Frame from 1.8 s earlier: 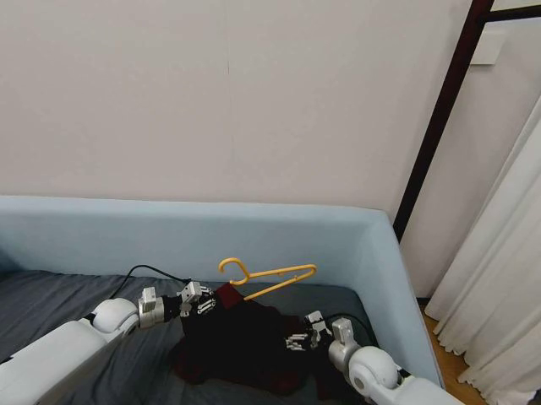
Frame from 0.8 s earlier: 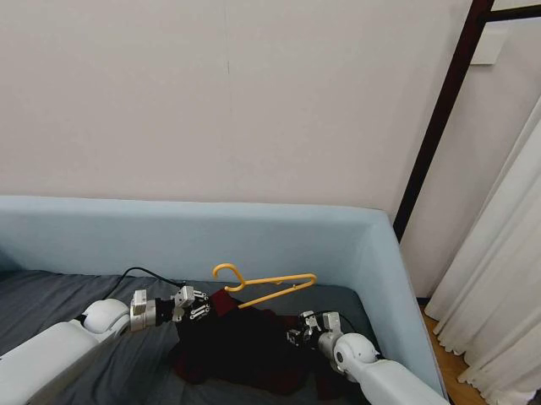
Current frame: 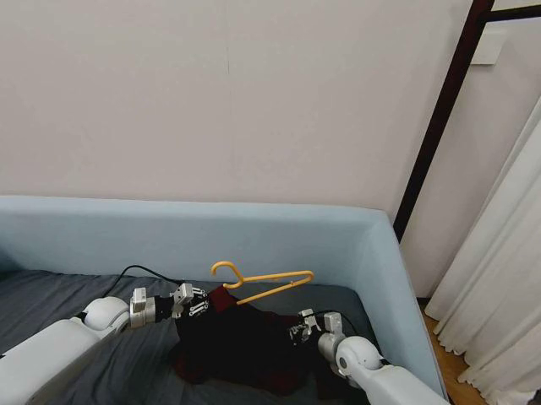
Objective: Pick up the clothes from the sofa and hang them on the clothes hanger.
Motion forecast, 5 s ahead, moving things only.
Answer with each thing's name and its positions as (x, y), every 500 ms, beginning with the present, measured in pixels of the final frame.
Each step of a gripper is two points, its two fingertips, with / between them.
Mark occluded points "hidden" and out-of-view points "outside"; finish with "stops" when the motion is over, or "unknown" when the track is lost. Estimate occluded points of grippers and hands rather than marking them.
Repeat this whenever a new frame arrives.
dark red shirt: (248, 347) (254, 337) (257, 328) (255, 319) (256, 312) (266, 305) (275, 289) (278, 273) (282, 269) (276, 273) (279, 286)
yellow clothes hanger: (242, 289) (235, 292) (229, 289) (230, 278) (247, 266) (270, 249) (280, 219) (277, 193) (279, 188) (270, 193) (273, 214)
robot's left gripper: (225, 297)/(225, 298) (218, 295)/(218, 296) (207, 295)/(207, 295) (204, 281)/(204, 282) (225, 267)/(225, 268) (255, 254)/(255, 255) (260, 216)/(260, 216) (257, 189)/(257, 190) (256, 190)/(256, 191) (245, 193)/(245, 194) (254, 212)/(254, 213)
robot's right gripper: (283, 328)/(283, 328) (321, 286)/(320, 286) (333, 260)/(333, 260) (325, 238)/(325, 238) (312, 229)/(312, 229) (297, 226)/(297, 226) (287, 250)/(287, 250) (279, 274)/(279, 274) (291, 265)/(284, 269) (335, 246)/(311, 265) (347, 211)/(322, 236)

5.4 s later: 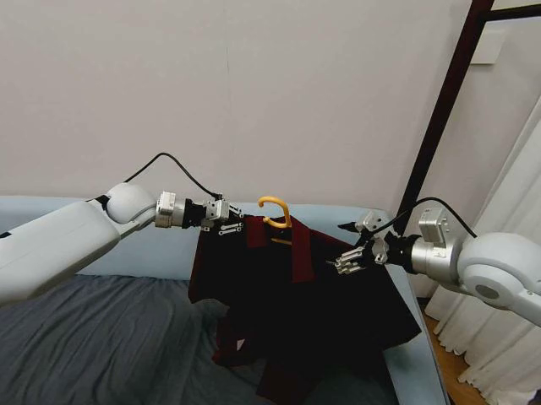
dark red shirt: (294, 297) (292, 300) (295, 302) (296, 298) (299, 289) (306, 283) (309, 288) (309, 291) (311, 296) (313, 298) (314, 300)
yellow clothes hanger: (283, 230) (281, 233) (281, 232) (284, 224) (291, 207) (299, 194) (301, 200) (300, 203) (299, 213) (300, 217) (302, 219)
robot's left gripper: (262, 224)/(262, 224) (260, 227)/(260, 228) (259, 228)/(259, 229) (256, 215)/(257, 230) (233, 192)/(241, 228) (225, 200)/(239, 239) (206, 219)/(238, 240) (224, 210)/(255, 226) (247, 219)/(265, 229) (263, 232)/(265, 234) (271, 230)/(271, 230)
robot's right gripper: (339, 230)/(319, 256) (330, 243)/(320, 258) (323, 253)/(322, 254) (322, 246)/(322, 247) (330, 232)/(329, 233) (335, 223)/(334, 223) (337, 232)/(336, 233) (333, 237)/(332, 238) (334, 239)/(333, 239) (336, 252)/(335, 253) (336, 251)/(335, 251)

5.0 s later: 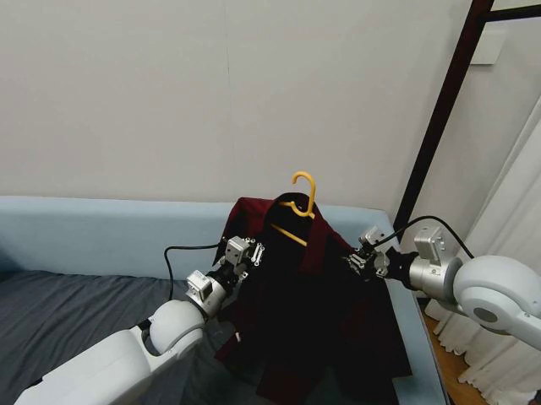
dark red shirt: (314, 300) (314, 296) (320, 299) (326, 293) (345, 281) (395, 262) (431, 240) (459, 234) (473, 245) (495, 215) (497, 194)
yellow clothes hanger: (302, 219) (305, 214) (311, 218) (325, 208) (353, 190) (403, 169) (467, 152) (526, 142) hidden hidden (531, 116)
robot's left gripper: (271, 230)/(271, 230) (271, 233)/(271, 233) (237, 218)/(251, 225) (197, 226)/(230, 239) (182, 281)/(218, 288) (164, 330)/(204, 331) (176, 349)/(215, 345) (175, 350)/(214, 346) (178, 352)/(217, 349) stops
robot's right gripper: (336, 251)/(335, 251) (337, 245)/(336, 246) (344, 250)/(343, 251) (353, 243)/(353, 243) (386, 225)/(386, 226) (435, 201)/(434, 201) (486, 188)/(485, 188) outside outside outside outside

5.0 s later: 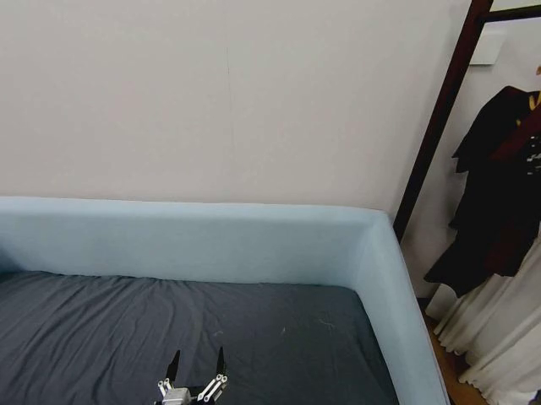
dark red shirt: (497, 194) (475, 169) (456, 144) (456, 146) (455, 148) (450, 151) (445, 153) (443, 156) stops
yellow clothes hanger: (531, 116) (504, 83) (496, 51) (503, 43) (493, 39) (485, 40) (479, 43) (479, 47) (481, 51) stops
robot's left gripper: (180, 353)/(219, 350) (177, 353)/(216, 349) (168, 345)/(208, 342) (160, 339)/(202, 336) (159, 338)/(201, 335) (157, 341)/(199, 337) (152, 343)/(194, 338) (152, 347)/(194, 342) (152, 345)/(194, 341) (146, 343)/(188, 338) (151, 342)/(193, 339)
robot's right gripper: outside (518, 120)/(517, 121) (505, 88)/(504, 89) (511, 80)/(510, 80) (498, 81)/(497, 81) (484, 84)/(483, 84) (483, 88)/(482, 88) (480, 88)/(460, 87) (501, 75)/(453, 82) (505, 92)/(450, 104) (507, 120)/(452, 134)

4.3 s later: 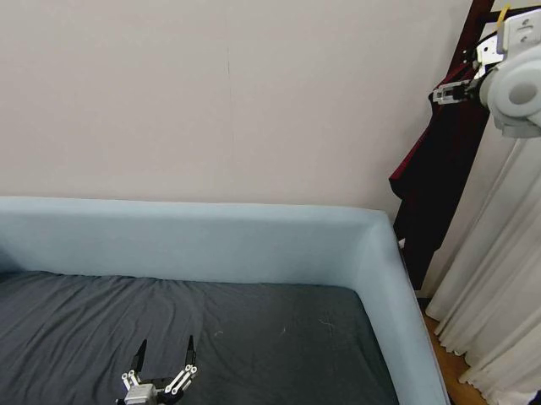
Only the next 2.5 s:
robot's left gripper: (146, 343)/(189, 338) (149, 343)/(191, 339) (157, 343)/(198, 340) (162, 346)/(202, 343) (168, 347)/(209, 346) (158, 344)/(201, 344)
robot's right gripper: (496, 80)/(443, 91) (510, 112)/(454, 126) (486, 136)/(437, 150) (458, 172)/(417, 175) (464, 261)/(422, 262) (446, 335)/(401, 337)

